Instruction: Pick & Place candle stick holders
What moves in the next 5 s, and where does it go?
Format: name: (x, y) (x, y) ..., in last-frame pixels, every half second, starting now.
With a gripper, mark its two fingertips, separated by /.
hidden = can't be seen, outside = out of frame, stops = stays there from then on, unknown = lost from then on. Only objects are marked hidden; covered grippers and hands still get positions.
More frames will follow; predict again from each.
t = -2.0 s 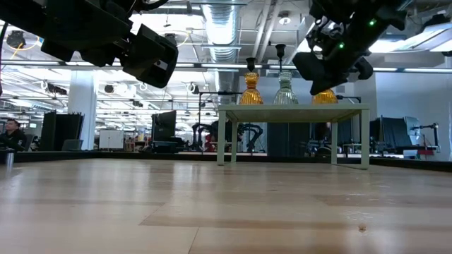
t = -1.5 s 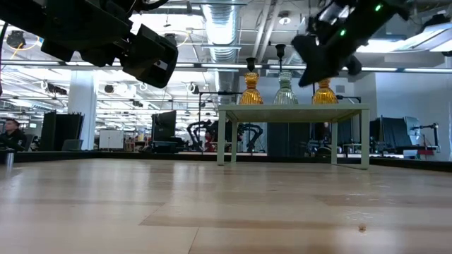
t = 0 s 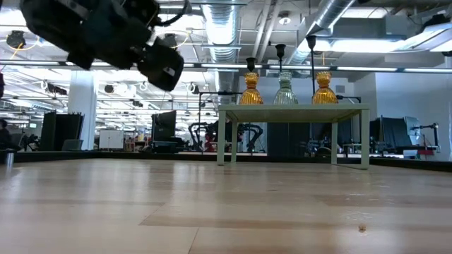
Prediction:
robot's left gripper: (173, 48)/(148, 30) (133, 35)/(110, 23) (114, 47)/(91, 34) (118, 46)/(98, 34) (106, 7)/outside (107, 24)/(84, 9) (93, 6)/outside (98, 20)/(74, 5) (115, 50)/(98, 41) (119, 75)/(105, 68) (120, 84)/(108, 79)

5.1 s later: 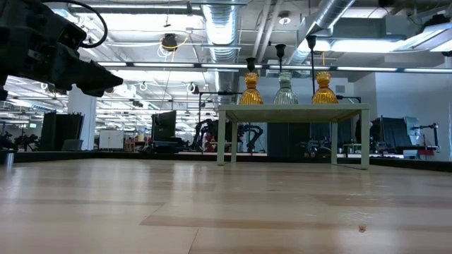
robot's right gripper: outside outside outside outside outside (397, 11)/(397, 11) (408, 12)/(408, 12) (421, 47)/(421, 47) outside (430, 49)/(430, 49) (429, 49)/(429, 49)

